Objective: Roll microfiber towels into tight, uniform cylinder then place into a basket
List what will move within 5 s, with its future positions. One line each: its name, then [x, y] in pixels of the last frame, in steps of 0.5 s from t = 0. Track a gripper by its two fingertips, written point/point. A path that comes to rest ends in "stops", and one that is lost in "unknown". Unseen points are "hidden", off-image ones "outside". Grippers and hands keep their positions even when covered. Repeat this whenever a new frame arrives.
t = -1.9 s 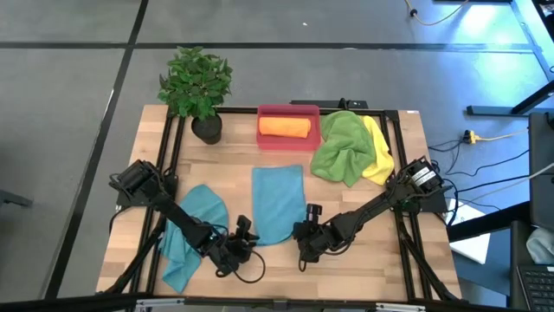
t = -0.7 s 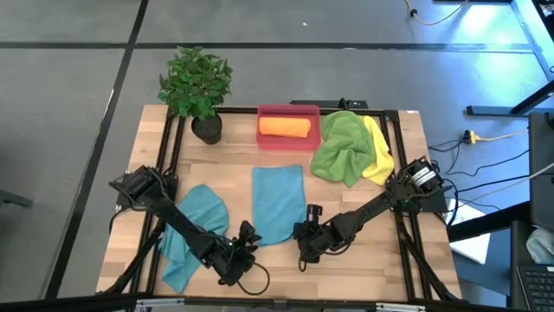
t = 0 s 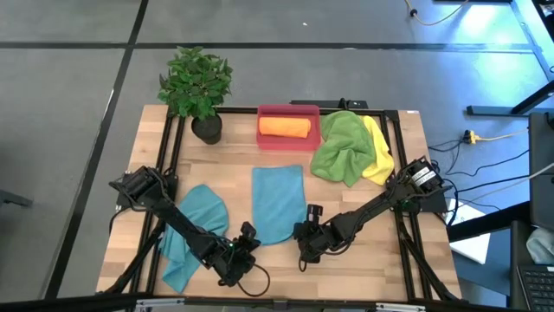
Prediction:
blue microfiber towel: [279, 205] [283, 215] [284, 216] [286, 218] [287, 219] [286, 218] [286, 216] stops
robot's left gripper: [259, 241]/[259, 242] [257, 249]/[257, 249] [256, 255]/[256, 255] [261, 231]/[261, 231] [264, 207]/[264, 207] [269, 196]/[269, 196] [269, 198]/[269, 198] [270, 192]/[269, 196] [275, 195]/[274, 200] [281, 204]/[280, 210] [269, 200]/[269, 205]
robot's right gripper: [299, 231]/[299, 231] [307, 251]/[307, 250] [304, 259]/[304, 259] [311, 237]/[311, 237] [310, 219]/[310, 219] [311, 210]/[311, 210] [313, 209]/[313, 209] [313, 206]/[316, 201] [312, 204]/[315, 197] [298, 217]/[299, 214] [306, 202]/[307, 201]

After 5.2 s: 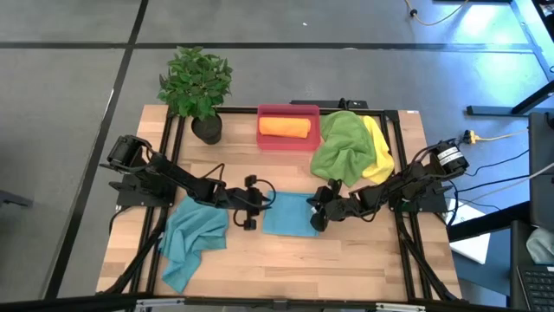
robot's left gripper: [272, 203]/[272, 208] [271, 205]/[271, 210] [275, 205]/[275, 210] [287, 213]/[286, 218] [290, 221]/[289, 227] [288, 225]/[286, 231] [288, 222]/[287, 228] [287, 223]/[286, 228] [287, 224]/[286, 229] [277, 229]/[276, 235] [270, 228]/[267, 236]
robot's right gripper: [306, 202]/[307, 201] [308, 201]/[308, 201] [308, 198]/[308, 198] [307, 199]/[307, 199] [309, 206]/[309, 206] [305, 216]/[305, 215] [303, 219]/[303, 218] [302, 219]/[302, 218] [301, 219]/[301, 218] [309, 242]/[308, 237] [310, 247]/[307, 237]

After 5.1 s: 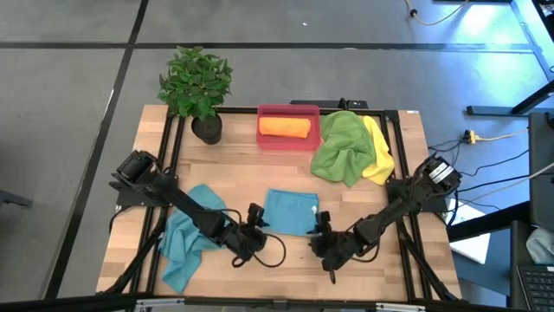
blue microfiber towel: [291, 212] [291, 212] [291, 212] [291, 213] [290, 214] [290, 215] [286, 232] [287, 235] stops
robot's left gripper: [270, 226]/[267, 235] [269, 224]/[265, 234] [269, 223]/[265, 232] [268, 224]/[265, 231] [266, 228]/[266, 229] [265, 232]/[265, 232] [261, 255]/[261, 255] [260, 256]/[260, 256] [259, 259]/[259, 259] [260, 244]/[260, 244] [262, 240]/[261, 242]
robot's right gripper: [309, 244]/[307, 234] [310, 240]/[310, 230] [310, 239]/[310, 229] [311, 238]/[310, 228] [310, 238]/[310, 232] [311, 236]/[311, 235] [311, 254]/[311, 254] [312, 254]/[312, 254] [311, 258]/[311, 257] [311, 246]/[311, 245] [313, 244]/[313, 244]

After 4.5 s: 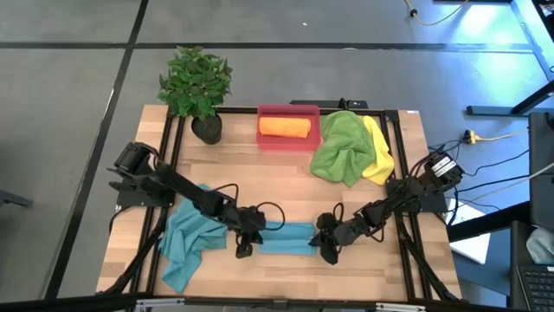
robot's left gripper: [260, 244]/[260, 244] [262, 240]/[261, 242] [264, 229]/[263, 237] [262, 223]/[261, 233] [275, 224]/[274, 235] [284, 232]/[282, 243] [283, 233]/[281, 244] [293, 243]/[290, 254] [292, 241]/[289, 251] [288, 233]/[287, 243] [287, 232]/[286, 242]

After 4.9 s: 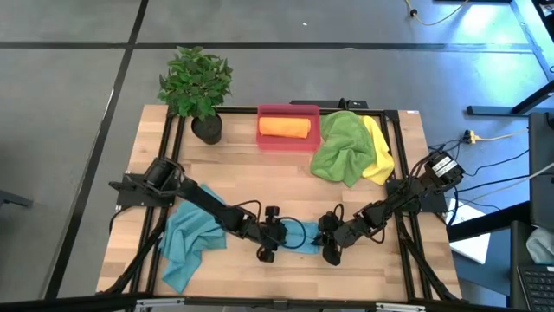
robot's right gripper: [313, 243]/[313, 242] [313, 243]/[313, 241] [312, 241]/[312, 239] [309, 244]/[310, 235] [320, 232]/[322, 222] [310, 258]/[308, 247] [305, 262]/[302, 245] [307, 255]/[305, 242] [307, 249]/[307, 244] stops

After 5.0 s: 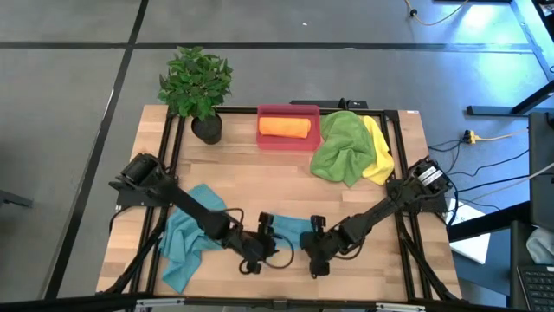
blue microfiber towel: [292, 232] [291, 232] [290, 234] [287, 242] [287, 241] [284, 238] [281, 235] [278, 233] stops
robot's left gripper: [282, 240]/[279, 250] [278, 240]/[274, 250] [277, 237]/[274, 243] [270, 253]/[270, 253] [267, 248]/[267, 248] [263, 256]/[263, 256] [259, 247]/[259, 247] [262, 246]/[262, 246] stops
robot's right gripper: [305, 248]/[305, 247] [306, 247]/[306, 246] [306, 247]/[306, 247] [303, 260]/[303, 260] [304, 248]/[304, 248] [300, 249]/[300, 248] [299, 238]/[299, 232] [290, 256]/[289, 249] [279, 237]/[279, 235] [279, 244]/[279, 243] [275, 242]/[275, 241]

